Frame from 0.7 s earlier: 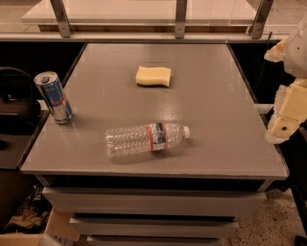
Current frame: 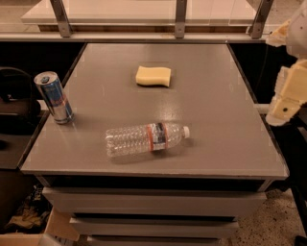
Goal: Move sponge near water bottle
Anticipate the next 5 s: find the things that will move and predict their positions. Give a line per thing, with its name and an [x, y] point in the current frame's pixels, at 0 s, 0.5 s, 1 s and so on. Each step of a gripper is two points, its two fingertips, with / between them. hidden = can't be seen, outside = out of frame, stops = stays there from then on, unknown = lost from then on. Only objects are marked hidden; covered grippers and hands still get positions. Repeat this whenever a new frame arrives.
robot gripper with cream fingers: [273, 123]/[267, 42] [252, 92]/[245, 21] [227, 74]/[224, 12] [209, 67]/[208, 11] [200, 68]/[200, 12] [183, 74]/[182, 22] [171, 80]/[168, 32] [162, 86]/[157, 40] [159, 91]/[152, 47] [158, 95]/[150, 56] [157, 94]/[150, 64]

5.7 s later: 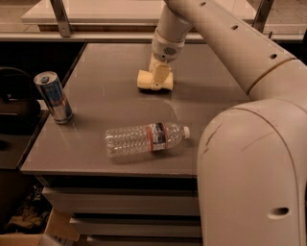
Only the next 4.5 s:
yellow sponge: [155, 81] [152, 76] [148, 79] [141, 89] [137, 96] [136, 102] [136, 104] [131, 101] [134, 108] [138, 115]
robot gripper with cream fingers: [155, 88]/[152, 72] [154, 84]/[148, 68] [151, 88]/[141, 70] [145, 97]/[134, 79] [143, 105]/[129, 86] [145, 110]/[127, 92] [145, 113]/[125, 95] [142, 112]/[120, 94] [152, 111]/[111, 82] [163, 111]/[103, 71]

